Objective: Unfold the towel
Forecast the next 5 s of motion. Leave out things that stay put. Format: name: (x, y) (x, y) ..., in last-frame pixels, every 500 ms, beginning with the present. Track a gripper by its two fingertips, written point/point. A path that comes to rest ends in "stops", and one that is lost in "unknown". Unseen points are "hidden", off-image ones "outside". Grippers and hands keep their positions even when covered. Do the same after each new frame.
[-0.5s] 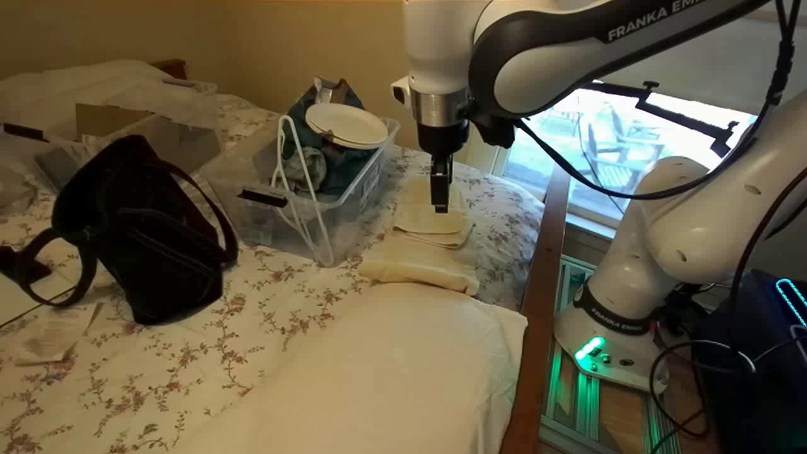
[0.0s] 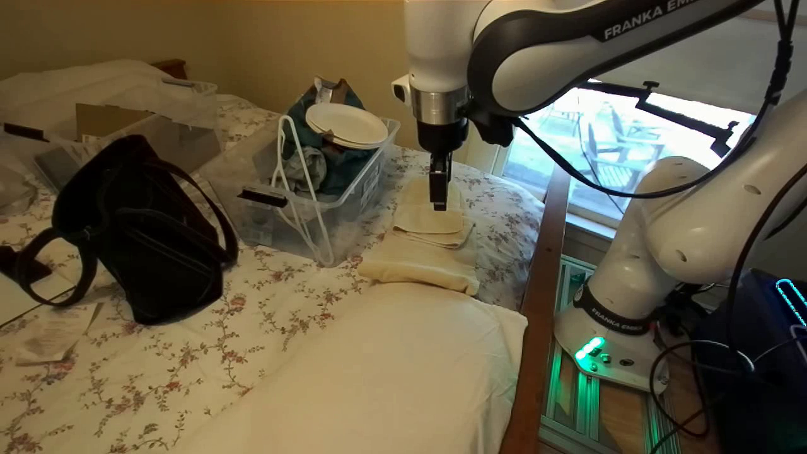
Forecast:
gripper: (443, 175)/(439, 207) (437, 169)/(430, 196) (443, 192)/(436, 214) (441, 196)/(435, 218) (431, 209)/(425, 230) (428, 231)/(420, 251) (429, 223)/(420, 243) (432, 221)/(423, 239) (426, 229)/(422, 238) (430, 231)/(428, 234) (407, 239)/(405, 243)

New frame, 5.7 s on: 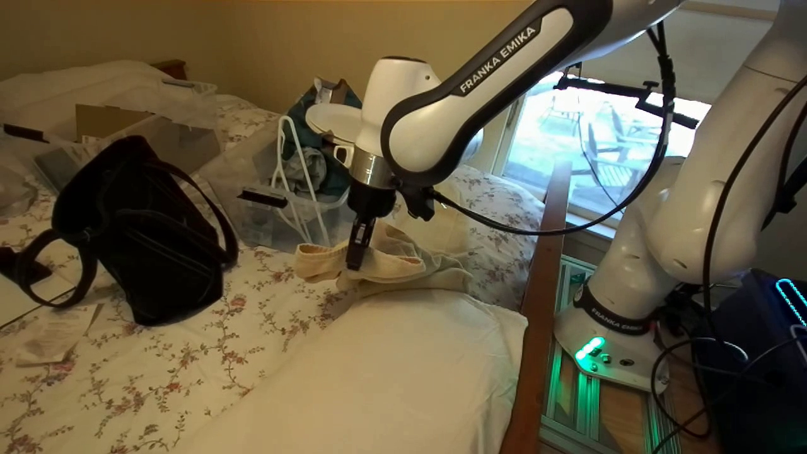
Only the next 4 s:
pale yellow towel: (406, 247) (406, 251) (385, 270) (363, 306) (344, 347) stops
gripper: (354, 266)/(353, 270) (366, 277)/(365, 282) (357, 313)/(357, 319) (226, 338)/(225, 347) (140, 423)/outside (234, 332)/(243, 375) (364, 280)/(374, 313) (381, 276)/(391, 309) (381, 277)/(391, 310)

